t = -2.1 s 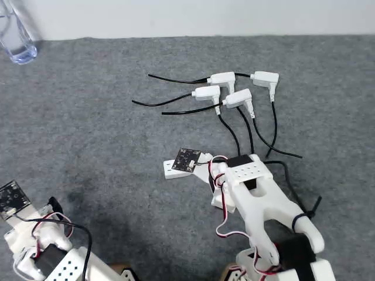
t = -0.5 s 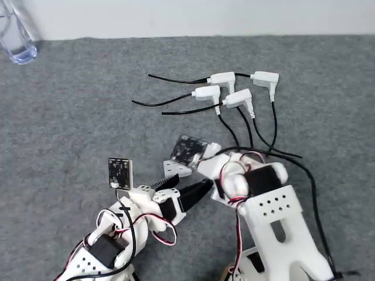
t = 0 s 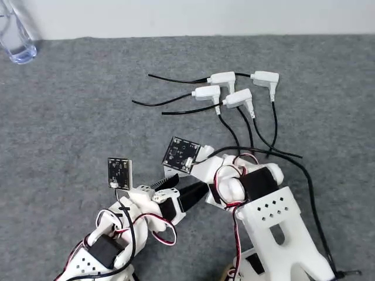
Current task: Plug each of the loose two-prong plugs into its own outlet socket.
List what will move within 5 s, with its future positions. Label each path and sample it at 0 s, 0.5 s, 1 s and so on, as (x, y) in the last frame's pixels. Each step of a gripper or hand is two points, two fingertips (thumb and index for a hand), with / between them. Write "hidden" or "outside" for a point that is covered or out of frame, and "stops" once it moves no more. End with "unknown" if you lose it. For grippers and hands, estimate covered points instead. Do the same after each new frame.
left gripper: (178, 174)/(212, 183) (180, 172)/(213, 180) (180, 173)/(212, 183) (180, 173)/(211, 183) (178, 171)/(211, 181) (176, 170)/(209, 179) (173, 173)/(206, 179) (170, 176)/(203, 180) (155, 176)/(185, 177) (98, 166)/(107, 161) (88, 164)/(93, 158)
right gripper: (208, 183)/(215, 170) (210, 181)/(217, 168) (211, 186)/(218, 173) (211, 186)/(218, 173) (212, 185)/(219, 172) (212, 183)/(219, 170) (212, 183)/(220, 170) (213, 183)/(221, 170) (211, 178)/(219, 165) (200, 152)/(205, 137) (191, 150)/(194, 136)

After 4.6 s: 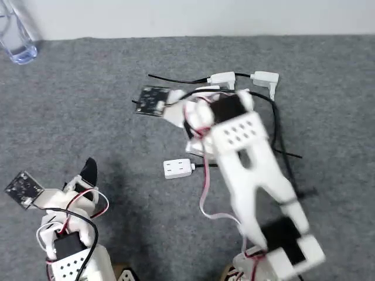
white two-prong plug with black cord: hidden hidden hidden (175, 151) (175, 151) (174, 151) (170, 153) (170, 158) (171, 161) stops
left gripper: (86, 163)/(91, 157) (89, 164)/(94, 158) (92, 164)/(96, 159) stops
right gripper: (198, 146)/(203, 132) (190, 151)/(192, 137) (181, 156)/(181, 142) (175, 160)/(172, 146) (175, 159)/(172, 145) (174, 160)/(171, 146) (171, 162)/(167, 148) (171, 167)/(167, 153) (172, 170)/(168, 156) stops

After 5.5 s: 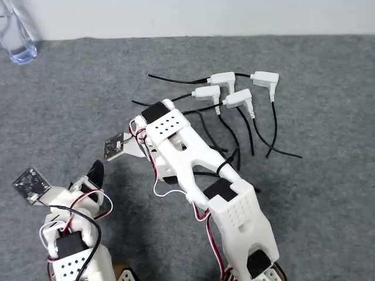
white outlet socket with black cord: (178, 174) (176, 174) (176, 177) (175, 181) (175, 181) (175, 181) (175, 181) (176, 182) (183, 181) (249, 114) (268, 70)
white two-prong plug with black cord: (169, 164) (167, 162) (166, 164) (165, 166) (164, 166) (164, 166) hidden (169, 172) (175, 169) hidden hidden
right gripper: (172, 173)/(167, 159) (169, 170)/(165, 156) (168, 172)/(164, 158) (167, 174)/(163, 160) (165, 174)/(162, 160) (165, 174)/(162, 160) (168, 176)/(164, 162) (172, 181)/(166, 167) (178, 177)/(173, 163) (230, 118)/(235, 104) (252, 73)/(259, 61)

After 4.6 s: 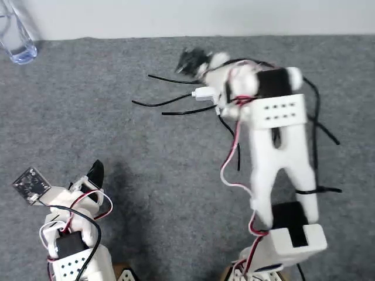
white outlet socket with black cord: (262, 107) (270, 60) (255, 65) (246, 67) hidden (241, 74) stops
left gripper: (94, 164)/(98, 160) (94, 164)/(98, 160) (94, 164)/(98, 160) (94, 164)/(98, 160) (94, 164)/(98, 160) (93, 169)/(100, 163) (90, 180)/(102, 171) (86, 194)/(108, 185) (88, 197)/(117, 190) (93, 193)/(125, 186) (97, 189)/(132, 182)
right gripper: (243, 107)/(250, 93) (254, 64)/(262, 53) (244, 70)/(263, 50) (244, 66)/(274, 35) (254, 53)/(291, 12) (260, 73)/(301, 38) (271, 131)/(328, 119) (277, 179)/(344, 185) (267, 185)/(327, 192) (259, 189)/(313, 198) (251, 193)/(300, 203)
human hand: outside (349, 260)/(315, 233) (311, 248)/(297, 229) (288, 241)/(285, 227) outside outside outside outside outside outside outside

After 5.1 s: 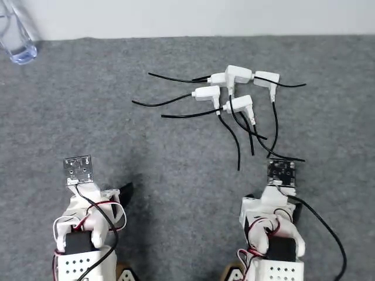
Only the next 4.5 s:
left gripper: (97, 189)/(132, 183) (98, 192)/(109, 190) stops
right gripper: (250, 194)/(299, 203) (247, 196)/(258, 197) (243, 198)/(250, 199) stops

